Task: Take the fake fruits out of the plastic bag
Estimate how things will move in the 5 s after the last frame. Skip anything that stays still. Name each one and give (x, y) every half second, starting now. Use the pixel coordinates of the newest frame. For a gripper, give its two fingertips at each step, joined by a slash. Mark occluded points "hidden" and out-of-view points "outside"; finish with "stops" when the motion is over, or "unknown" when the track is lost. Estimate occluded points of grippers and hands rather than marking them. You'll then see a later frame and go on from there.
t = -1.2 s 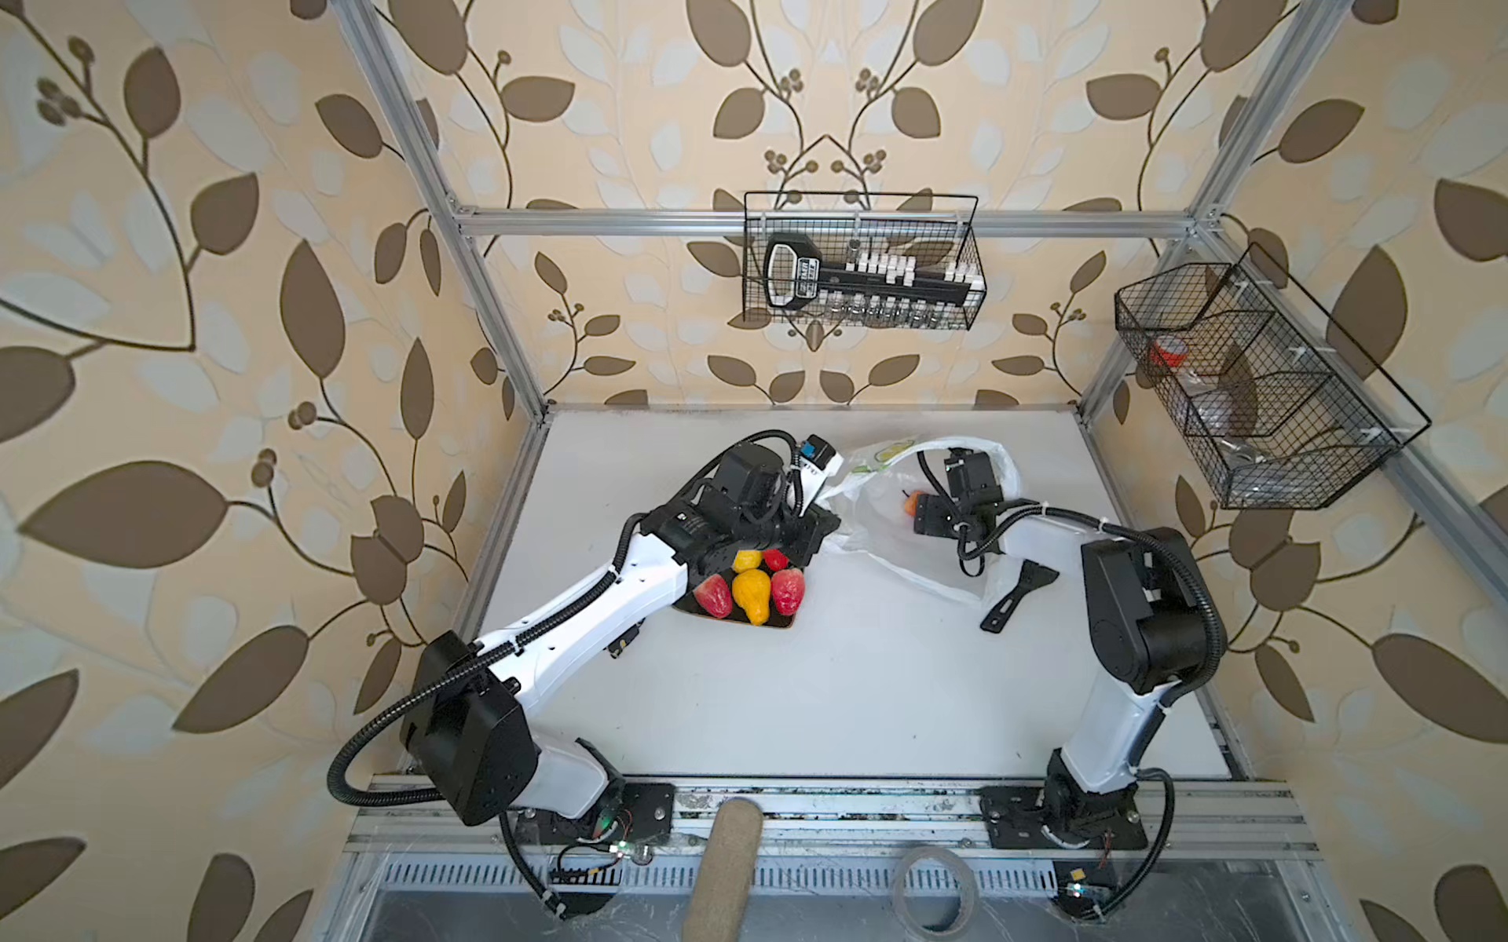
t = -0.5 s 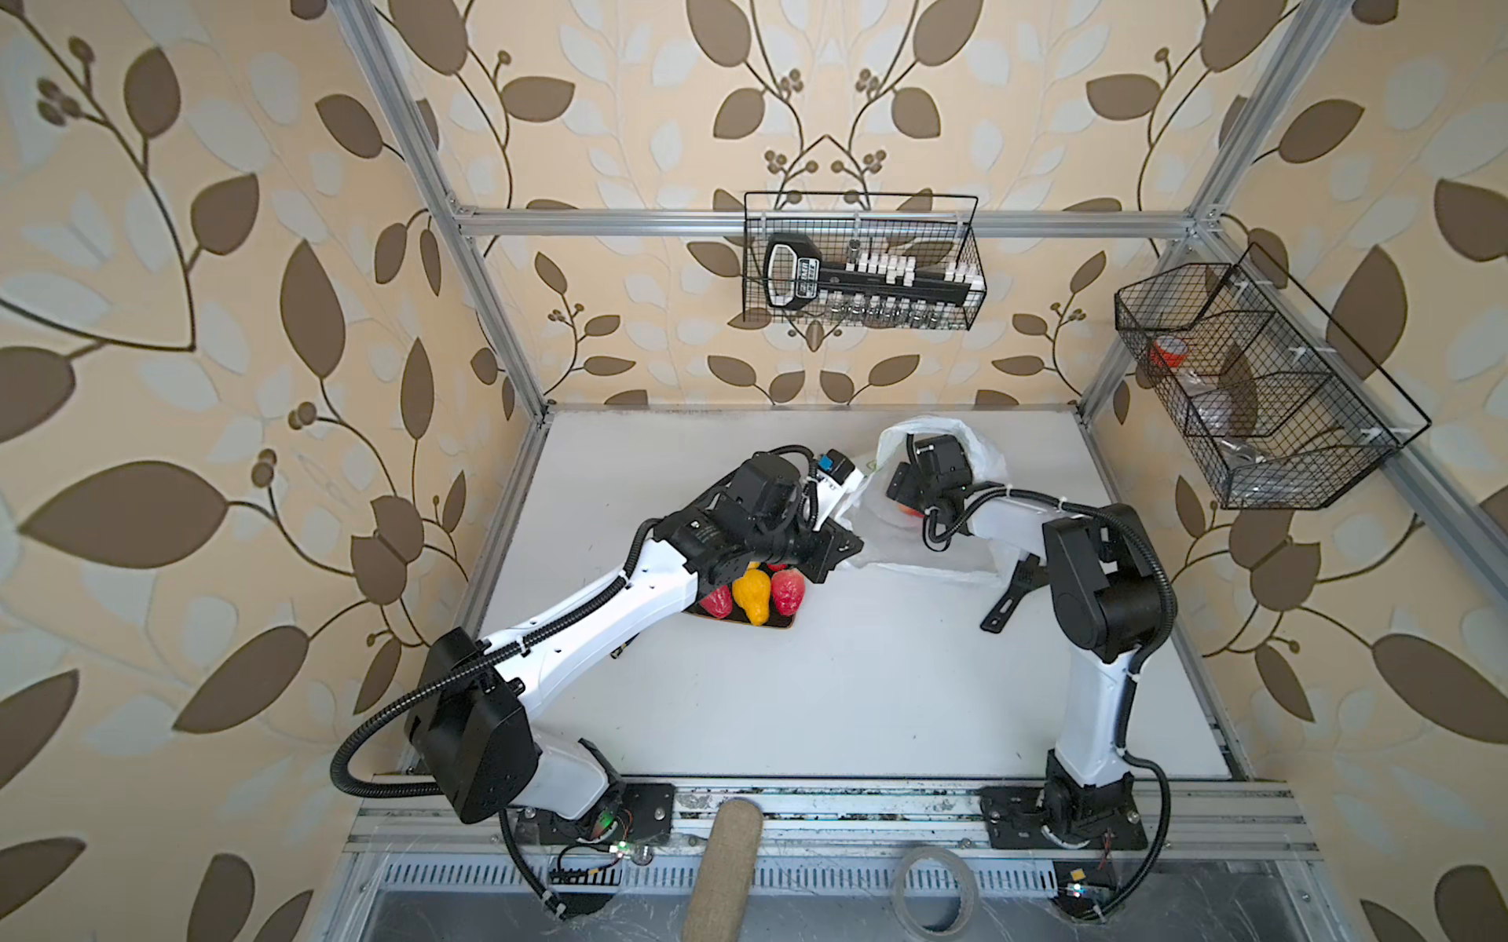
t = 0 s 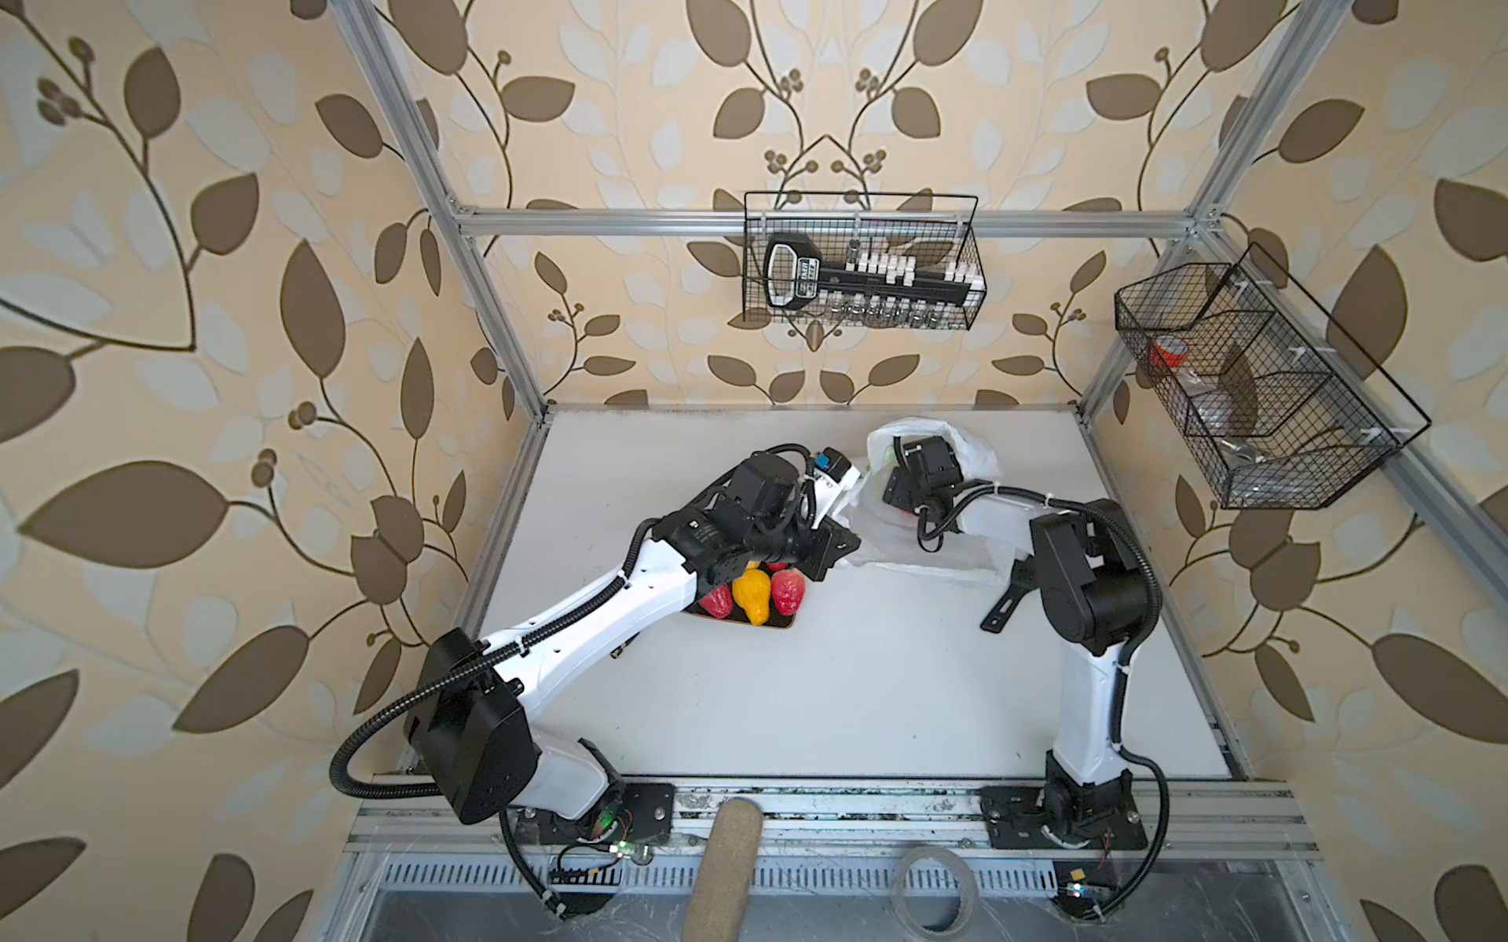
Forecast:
small red-orange fake peach: hidden hidden (914, 516) hidden hidden hidden hidden (918, 523) (931, 515) (888, 511) (752, 536)
left gripper: (858, 546)/(858, 539) (853, 542)/(853, 535) (849, 533)/(849, 526) (850, 534)/(850, 527) (846, 543)/(846, 536) (849, 535)/(850, 525) (853, 524)/(854, 512) (854, 521)/(860, 505) (850, 541)/(868, 517) (800, 531)/(814, 494) (701, 504)/(687, 461)
right gripper: (886, 499)/(905, 490) (886, 504)/(905, 495) (896, 512)/(919, 509) (894, 522)/(901, 499) (891, 513)/(902, 497) (897, 521)/(905, 502) (904, 533)/(907, 507) (913, 541)/(911, 510) (928, 538)/(918, 508) (883, 537)/(878, 508) (743, 554)/(761, 530)

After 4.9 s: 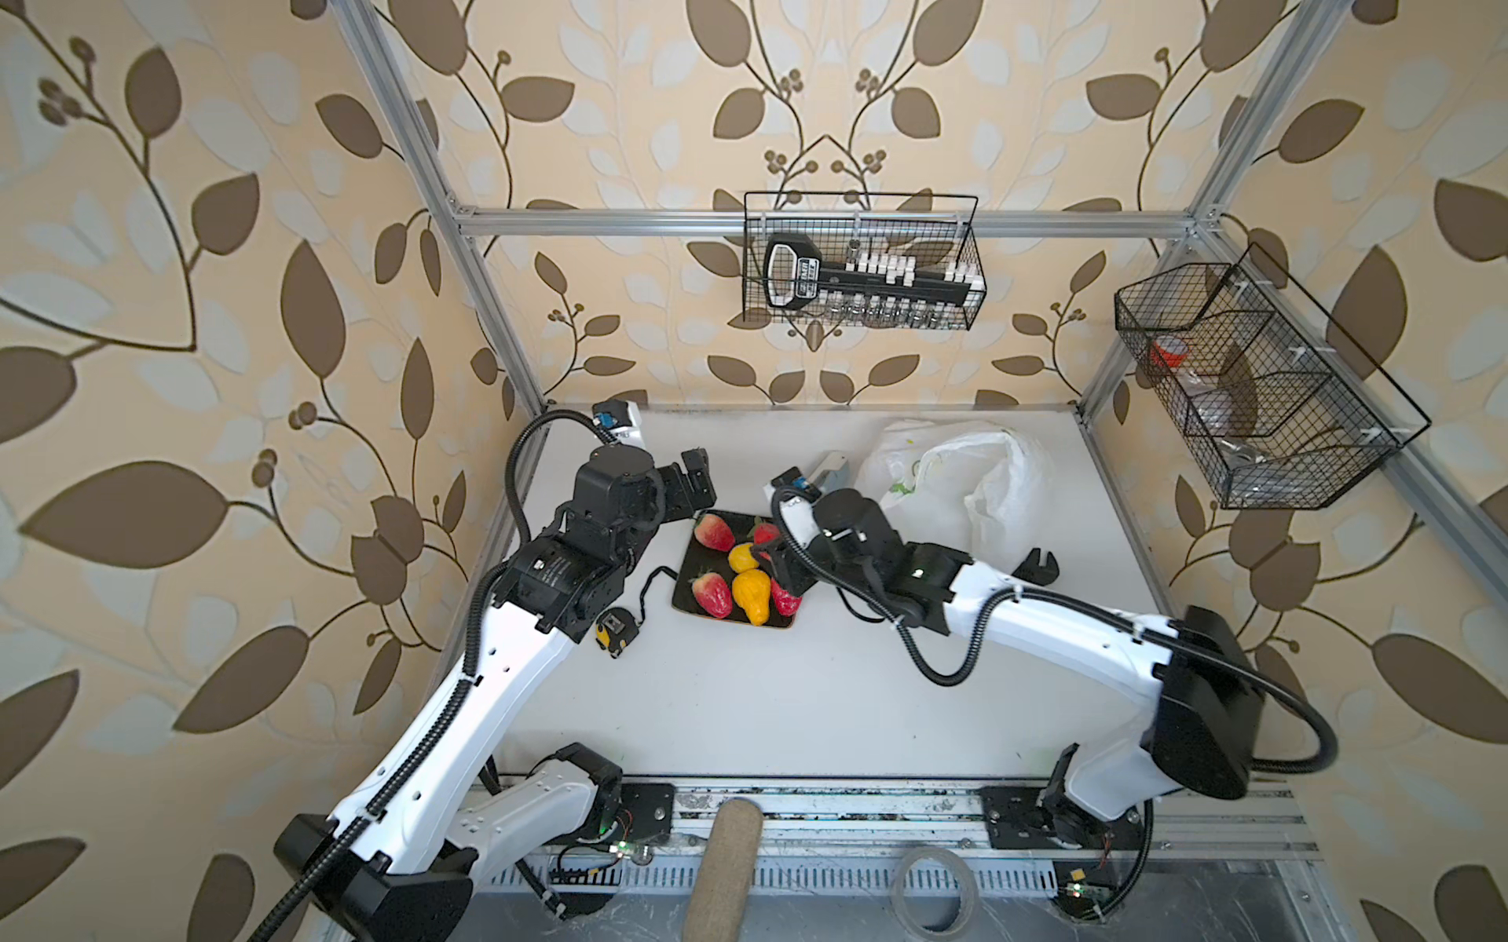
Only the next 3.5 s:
small red-orange fake peach: (768, 537) (709, 535) (709, 556) stops
left gripper: (712, 497)/(700, 455) (672, 523)/(653, 478) (670, 525)/(649, 480) (671, 527)/(652, 485) (663, 556)/(646, 526) (662, 576)/(648, 545) (675, 584)/(665, 547) (679, 589)/(672, 556)
right gripper: (759, 556)/(778, 532) (700, 549)/(716, 525) (696, 562)/(716, 541) (738, 552)/(755, 531) (960, 560)/(985, 547) (1025, 558)/(1057, 555) (998, 549)/(1035, 556) (997, 549)/(1034, 556)

